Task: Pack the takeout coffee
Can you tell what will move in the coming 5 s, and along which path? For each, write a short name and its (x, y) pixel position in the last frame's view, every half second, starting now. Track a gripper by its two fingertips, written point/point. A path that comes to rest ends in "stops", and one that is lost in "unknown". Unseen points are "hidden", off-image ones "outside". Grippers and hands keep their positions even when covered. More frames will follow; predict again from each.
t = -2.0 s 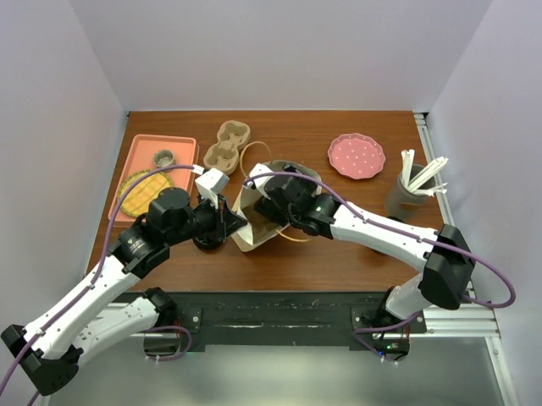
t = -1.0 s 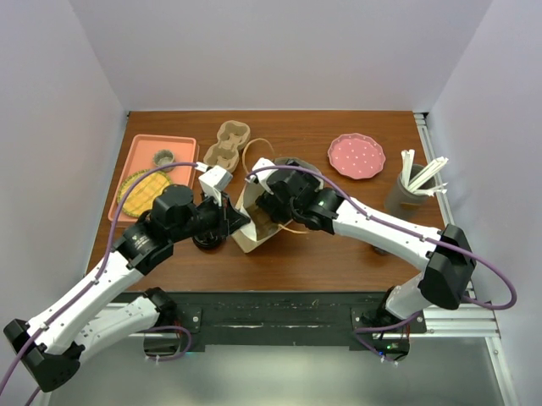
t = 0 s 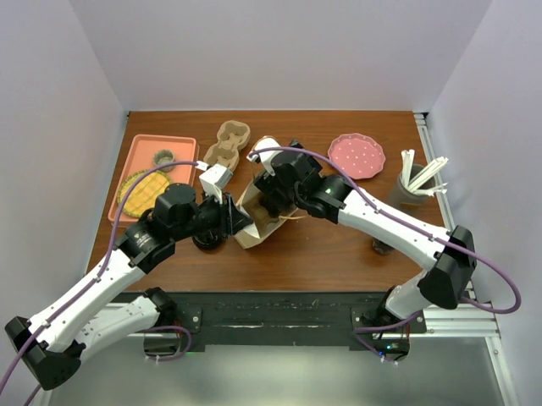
tan paper bag: (265, 203) (262, 201) (257, 198) (253, 195) (250, 191) (248, 189) stops
coffee cup with black lid: (270, 205) (268, 202) (264, 199) (262, 195) (260, 190) (259, 187) stops
robot's left gripper: (249, 217)/(252, 219) (248, 214)/(253, 216) (240, 206)/(249, 210) (231, 203)/(244, 208) (220, 198)/(236, 204) (214, 194)/(232, 200) (209, 188)/(227, 193) (209, 182)/(227, 188) (215, 180)/(233, 188) (218, 185)/(235, 194) (218, 184)/(235, 194)
robot's right gripper: (279, 185)/(302, 161) (276, 184)/(298, 160) (271, 180)/(292, 156) (266, 179)/(286, 154) (264, 175)/(285, 150) (258, 153)/(282, 130) (256, 137)/(285, 119) (287, 106)/(309, 101) (410, 126)/(425, 130) (399, 149)/(410, 150) (399, 155)/(410, 156)

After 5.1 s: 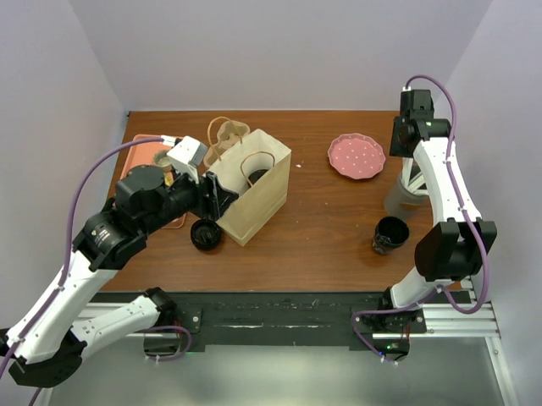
white wrapped straw: (407, 177) (407, 177) (407, 177) (401, 139) (379, 102) (289, 117) (248, 164) hidden hidden hidden hidden
robot's left gripper: (220, 184)/(237, 193) (222, 185)/(239, 193) (221, 185)/(238, 193) (217, 185)/(234, 194) (196, 180)/(215, 188) (184, 173)/(204, 180) (175, 175)/(196, 182) (174, 178)/(195, 184) (188, 176)/(217, 187) (197, 175)/(221, 185) (199, 174)/(221, 182)
robot's right gripper: (400, 154)/(411, 155) (409, 155)/(414, 156) (415, 148)/(415, 148) (431, 120)/(431, 120) (396, 75)/(396, 75) (291, 86)/(291, 86) (246, 151)/(246, 151) (213, 170)/(236, 147) (319, 164)/(350, 157) (321, 189)/(352, 187) (327, 189)/(357, 186)

